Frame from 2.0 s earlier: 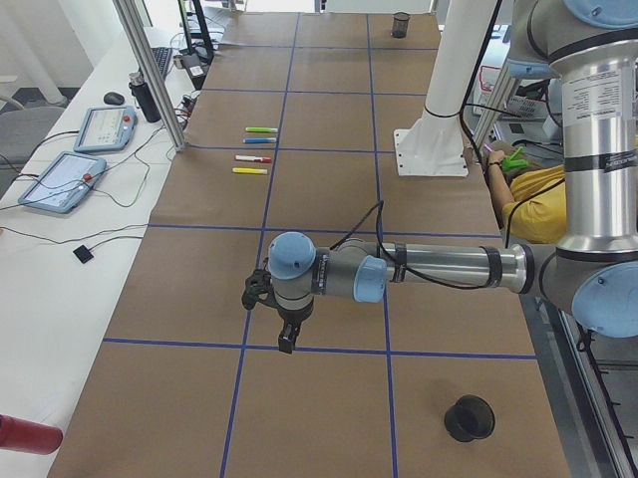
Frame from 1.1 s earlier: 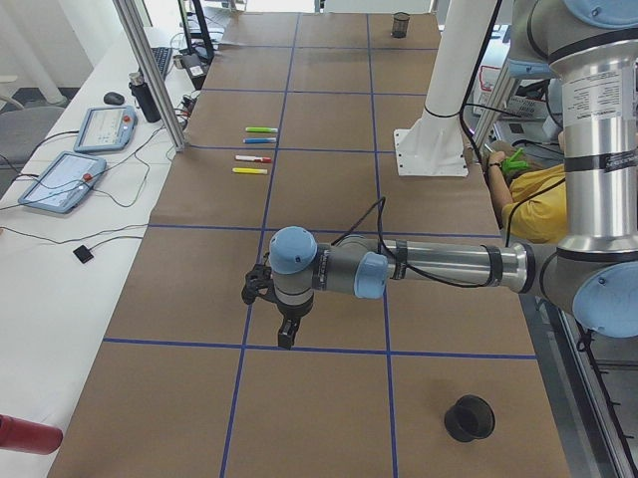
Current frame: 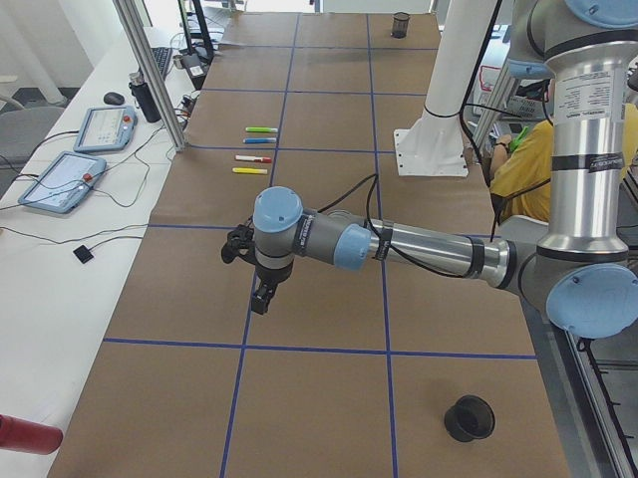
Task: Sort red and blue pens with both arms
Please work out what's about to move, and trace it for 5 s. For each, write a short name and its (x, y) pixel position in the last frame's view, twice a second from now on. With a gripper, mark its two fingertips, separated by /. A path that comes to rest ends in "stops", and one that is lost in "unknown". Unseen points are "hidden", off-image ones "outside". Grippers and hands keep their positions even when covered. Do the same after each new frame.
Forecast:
robot's left gripper: (258, 305)/(276, 275) (244, 283)/(265, 256) (244, 241)/(263, 217) (256, 197)/(271, 174) (265, 159)/(275, 136) (260, 147)/(269, 126) (252, 145)/(258, 126) (255, 153)/(261, 137) (260, 160)/(266, 146) (265, 160)/(269, 149) (267, 162)/(271, 151)
robot's right gripper: (311, 14)/(307, 7) (302, 11)/(298, 3) (294, 19)/(289, 11) (291, 33)/(287, 27) (287, 49)/(285, 43) (286, 63)/(285, 56) stops

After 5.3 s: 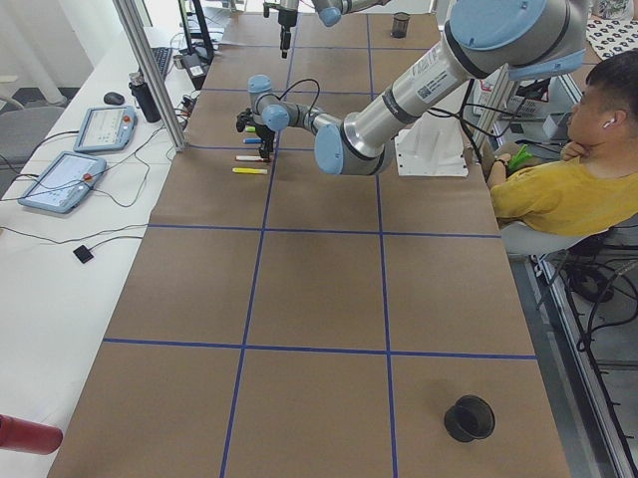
white pen with red cap: (253, 158) (254, 157) (254, 156) (255, 157) (255, 150) (255, 142) (256, 135) (261, 130) (258, 146) (255, 163) (274, 215)
robot's left gripper: (268, 163)/(272, 153) (269, 164)/(272, 156) (270, 160)/(271, 156) (272, 162)/(272, 159) (272, 162)/(272, 159) (271, 157)/(272, 154) (273, 140)/(274, 137) (282, 134)/(283, 131) (277, 143)/(278, 139) (279, 170)/(281, 166) (288, 223)/(290, 219)

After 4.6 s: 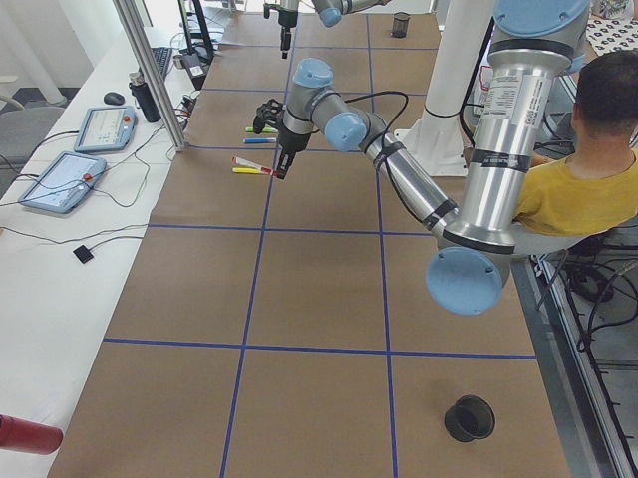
white pen with red cap: (254, 166) (279, 227) (304, 289) (341, 331) (389, 355) (438, 378) (453, 382) (467, 385) (481, 388) (481, 403) (478, 413)
robot's left gripper: (280, 179)/(282, 175) (291, 235)/(293, 231) (320, 296)/(322, 290) (379, 356)/(377, 348) (430, 374)/(427, 368) (460, 359)/(456, 354) (489, 343)/(484, 338) (494, 337)/(488, 334) (497, 354)/(491, 353) (495, 372)/(489, 371) (495, 378)/(488, 376)

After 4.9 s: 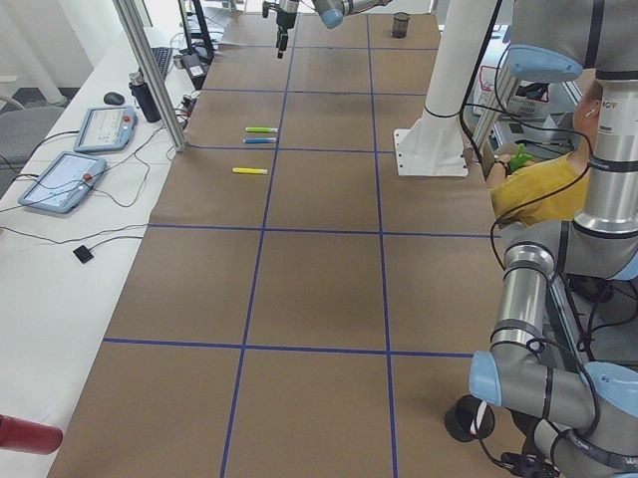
robot's left gripper: (494, 378)/(488, 376) (499, 380)/(483, 376) (511, 388)/(475, 376) (509, 393)/(471, 370) (482, 421)/(448, 380) (411, 423)/(394, 374) (331, 372)/(333, 332) (300, 334)/(308, 300) (295, 328)/(303, 295) stops
robot's right gripper: (282, 66)/(281, 57) (282, 66)/(280, 57) (282, 66)/(280, 57) (282, 67)/(281, 58) (283, 68)/(282, 59) (284, 70)/(283, 61) (286, 73)/(285, 64) (289, 83)/(289, 74) (278, 109)/(279, 99) (266, 133)/(269, 121) (267, 143)/(269, 129)

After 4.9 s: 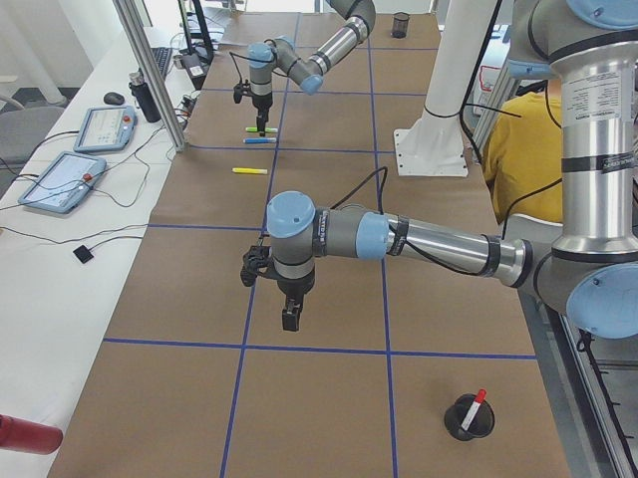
blue pen: (260, 140) (260, 140) (260, 140) (260, 140) (260, 140) (260, 140) (260, 140) (257, 133) (255, 120) (259, 93) (263, 66)
robot's right gripper: (266, 141)/(269, 128) (270, 146)/(272, 134) (273, 147)/(274, 140) (274, 148)/(275, 141) (277, 150)/(277, 144) (277, 149)/(278, 145) (278, 148)/(278, 145) (277, 146)/(277, 143) (272, 128)/(272, 126) (270, 102)/(271, 100) (278, 74)/(278, 73)

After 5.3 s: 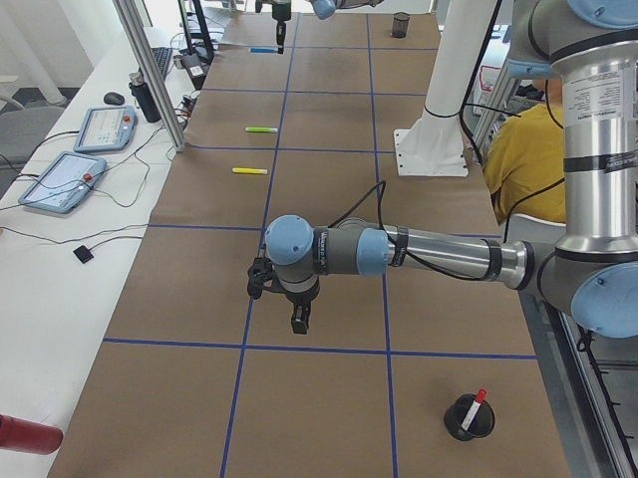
blue pen: (265, 50) hidden hidden hidden hidden hidden hidden (398, 4) (400, 8) (401, 12) (401, 17)
robot's right gripper: (285, 59)/(285, 57) (300, 32)/(300, 30) (324, 15)/(324, 13) (359, 6)/(358, 4) (388, 7)/(389, 6) (400, 6)/(402, 6) (404, 7)/(406, 7) (407, 9)/(409, 9) (411, 11)/(413, 11) (412, 16)/(414, 16) (414, 16)/(416, 17)

